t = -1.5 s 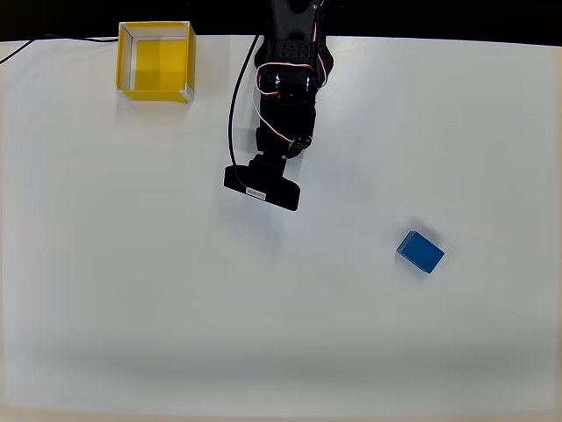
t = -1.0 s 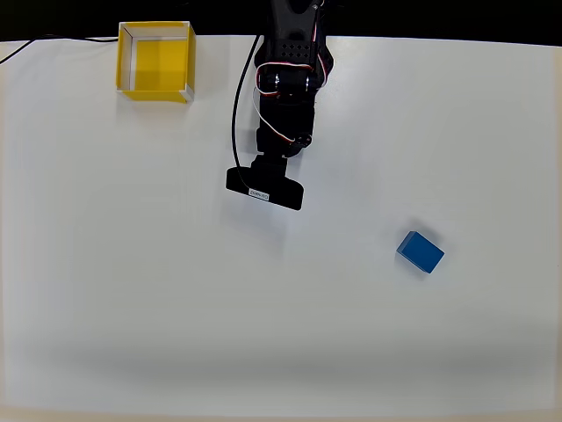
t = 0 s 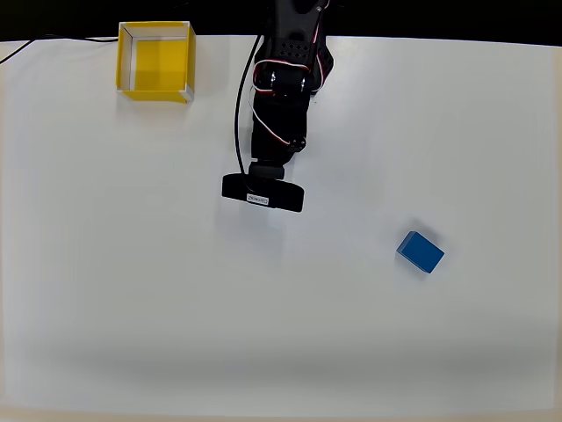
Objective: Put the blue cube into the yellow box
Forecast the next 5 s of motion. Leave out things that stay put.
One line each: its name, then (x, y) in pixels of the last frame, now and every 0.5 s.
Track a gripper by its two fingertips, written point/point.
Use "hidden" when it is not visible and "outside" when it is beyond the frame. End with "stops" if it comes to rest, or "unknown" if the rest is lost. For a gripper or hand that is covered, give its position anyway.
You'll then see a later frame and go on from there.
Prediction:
blue cube: (421, 251) (421, 251) (421, 251) (421, 251) (421, 251) (421, 251) (421, 251) (421, 251) (422, 250) (416, 252) (387, 266)
gripper: (269, 167)/(269, 167) (264, 170)/(273, 172) (252, 208)/(290, 217) (259, 256)/(316, 260) (275, 306)/(333, 302) (349, 328)/(405, 307) (396, 292)/(444, 261) (409, 284)/(455, 253) (408, 269)/(453, 240) (407, 264)/(441, 243) (410, 270)/(429, 258)

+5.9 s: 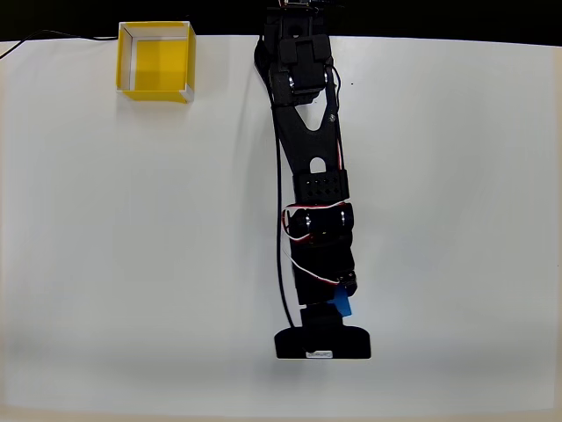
blue cube: (334, 293) (198, 251) (118, 150) (150, 89) (147, 65) (154, 64) (162, 64) (163, 60) hidden hidden (163, 60)
gripper: (323, 303)/(348, 297) (183, 242)/(207, 255) (113, 140)/(126, 164) (148, 78)/(154, 103) (148, 51)/(148, 75) (151, 46)/(149, 69) (172, 44)/(172, 91) (159, 42)/(170, 93) (176, 125)/(206, 154) (266, 171)/(267, 172) (285, 158)/(285, 158)

